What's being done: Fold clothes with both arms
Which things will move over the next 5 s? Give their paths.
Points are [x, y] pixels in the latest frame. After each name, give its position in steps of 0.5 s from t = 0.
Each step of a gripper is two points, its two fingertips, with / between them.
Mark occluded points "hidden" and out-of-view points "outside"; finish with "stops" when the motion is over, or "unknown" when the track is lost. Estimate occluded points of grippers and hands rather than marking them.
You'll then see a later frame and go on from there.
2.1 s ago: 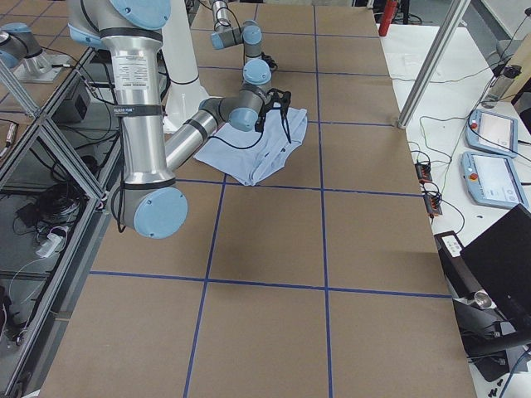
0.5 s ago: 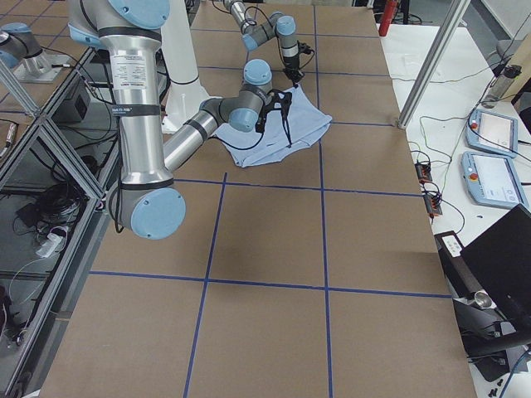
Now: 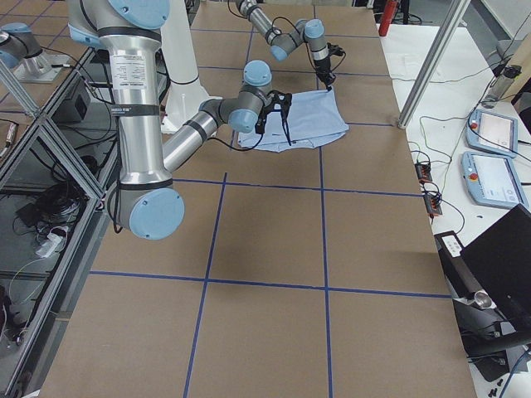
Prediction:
light blue shirt: [293, 122] [300, 122] [306, 123] stops
robot's left gripper: [329, 91]/[329, 91] [348, 99]/[348, 99] [351, 99]/[351, 99] [352, 97]/[352, 97] [349, 93]/[355, 96] [333, 77]/[342, 83] [319, 62]/[326, 68] stops
robot's right gripper: [267, 112]/[263, 132] [267, 114]/[262, 134] [267, 117]/[262, 137] [268, 119]/[262, 138] [268, 121]/[262, 140] [268, 121]/[264, 139] [265, 112]/[265, 127] [259, 117]/[264, 129] [256, 120]/[262, 130] [257, 124]/[261, 129] [257, 125]/[260, 130]

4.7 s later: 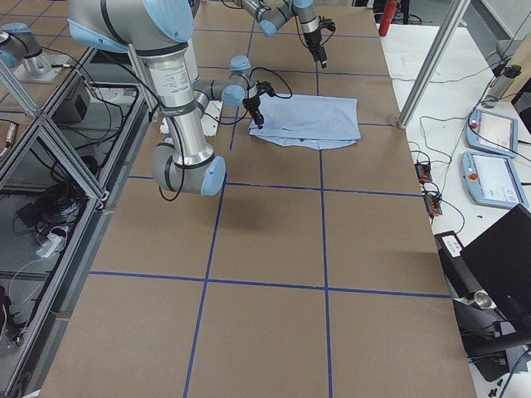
robot's right gripper: [257, 124]/[261, 129] [256, 126]/[259, 130] [254, 128]/[257, 132] [254, 129]/[256, 131] [257, 129]/[257, 130] [259, 131]/[259, 132] [250, 141]/[250, 141] [253, 133]/[253, 143] [277, 123]/[279, 136] [289, 125]/[292, 135] [291, 133]/[294, 140]

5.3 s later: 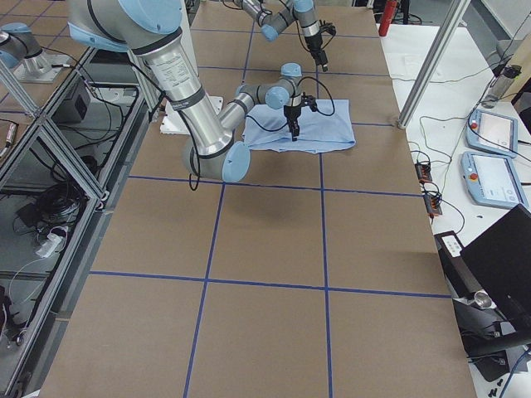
robot's right gripper: [292, 135]/[294, 141] [294, 138]/[296, 144] [297, 146]/[300, 151] [303, 143]/[305, 147] [310, 130]/[313, 136] [314, 132]/[317, 137] [316, 136]/[318, 140] [317, 137]/[319, 140] [322, 139]/[322, 139] [325, 144]/[325, 144] [329, 138]/[335, 148]

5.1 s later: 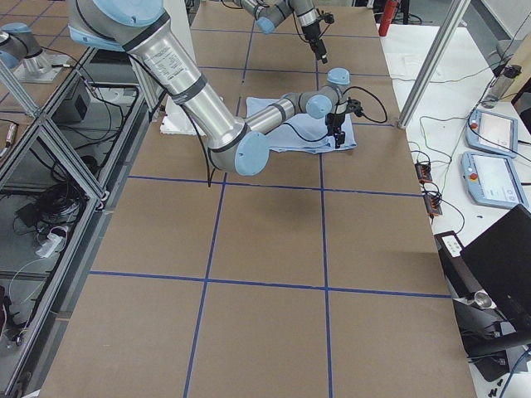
robot's left gripper: [319, 61]/[325, 64] [319, 61]/[325, 64] [300, 70]/[307, 73] [267, 89]/[277, 92] [251, 93]/[261, 98] [245, 95]/[254, 101] [245, 97]/[254, 103] [247, 100]/[253, 103] [250, 101]/[251, 102] [248, 95]/[249, 96] [245, 94]/[245, 94]
robot's right gripper: [330, 137]/[336, 148] [335, 127]/[343, 140] [321, 118]/[325, 133] [299, 114]/[300, 131] [296, 114]/[296, 132] [295, 115]/[295, 132] [295, 116]/[295, 133] [295, 115]/[295, 132] [295, 115]/[295, 132] [291, 113]/[289, 130] [266, 117]/[258, 131]

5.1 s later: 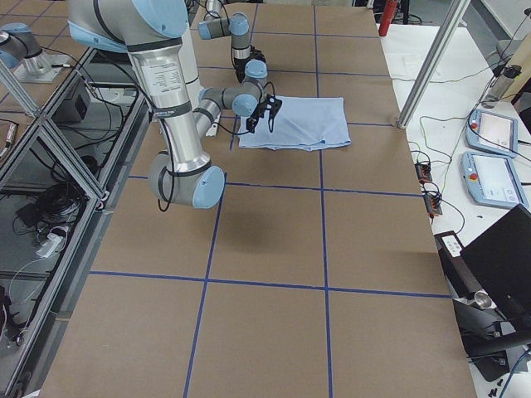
light blue shirt: [293, 123] [293, 123] [292, 122] [292, 122] [292, 122] [291, 122] [291, 122] [291, 122] [291, 122] [286, 120] [281, 118]
robot's right gripper: [262, 118]/[254, 132] [246, 124]/[238, 136] [249, 125]/[240, 137] [249, 128]/[240, 140] [247, 131]/[239, 143] [245, 132]/[237, 143] [243, 131]/[238, 138] [240, 133]/[240, 133] [240, 133]/[240, 134] [241, 133]/[241, 133] [237, 124]/[237, 125]

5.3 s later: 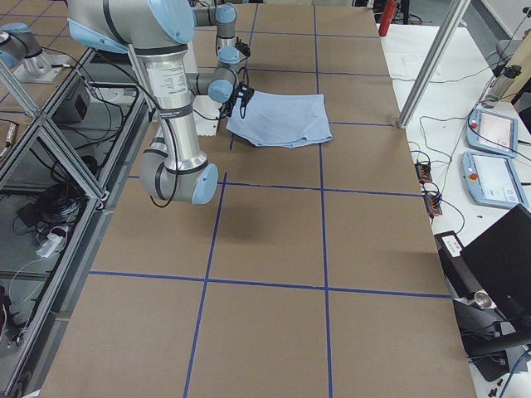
light blue shirt: [277, 117] [279, 117] [280, 117] [283, 117] [288, 118] [293, 119] stops
robot's left gripper: [228, 88]/[229, 88] [220, 82]/[220, 83] [237, 81]/[237, 81] [261, 83]/[261, 84] [288, 87]/[288, 88] [318, 86]/[323, 89] [318, 81]/[327, 87] [319, 65]/[325, 71] [327, 30]/[329, 38] outside/[318, 8] outside
robot's right gripper: [230, 116]/[229, 116] [225, 114]/[224, 115] [247, 112]/[247, 112] [269, 110]/[269, 111] [296, 112]/[296, 112] [326, 116]/[322, 123] [331, 111]/[324, 125] [329, 116]/[325, 129] [339, 149]/[343, 165] [328, 207]/[335, 231] [306, 241]/[312, 269]

